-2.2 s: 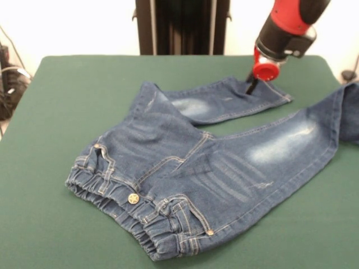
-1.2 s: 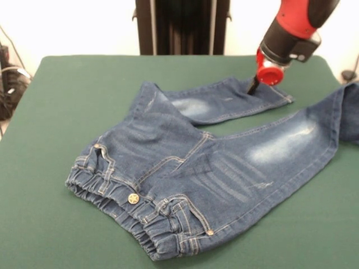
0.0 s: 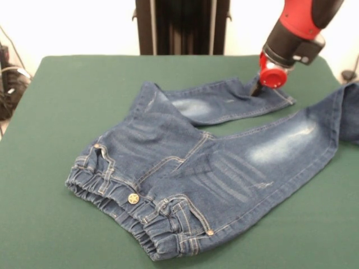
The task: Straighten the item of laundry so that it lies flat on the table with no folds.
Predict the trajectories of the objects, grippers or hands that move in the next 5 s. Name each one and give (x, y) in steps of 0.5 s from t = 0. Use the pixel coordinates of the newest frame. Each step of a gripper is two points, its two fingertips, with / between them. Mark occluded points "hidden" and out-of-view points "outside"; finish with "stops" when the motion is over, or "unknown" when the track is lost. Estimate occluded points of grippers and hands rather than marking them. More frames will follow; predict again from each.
gripper: (251, 98)/(251, 98) (251, 100)/(251, 100) (252, 102)/(252, 102) (255, 104)/(255, 104) (259, 106)/(259, 106) (265, 109)/(265, 109) (266, 110)/(266, 110) (266, 110)/(266, 110) (264, 111)/(264, 111) (235, 102)/(235, 102) (222, 91)/(222, 91)

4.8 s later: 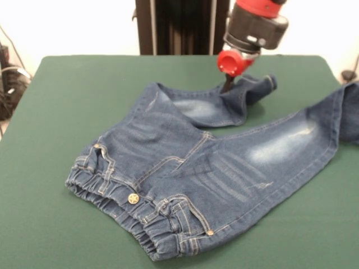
gripper: (223, 90)/(223, 90) (231, 86)/(231, 86) (261, 86)/(261, 86) (281, 86)/(281, 86) (278, 88)/(278, 88) (256, 97)/(256, 97) (250, 104)/(250, 104) (236, 101)/(236, 101) (230, 102)/(230, 102) (237, 103)/(237, 103) (227, 101)/(227, 101)

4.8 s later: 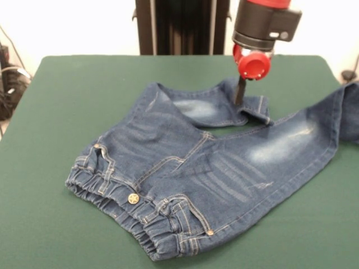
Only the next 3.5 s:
gripper: (237, 103)/(237, 103) (226, 101)/(226, 101) (179, 89)/(179, 89) (158, 88)/(158, 88) (152, 98)/(152, 98) (144, 110)/(144, 110) (140, 127)/(140, 127) (131, 146)/(131, 146)

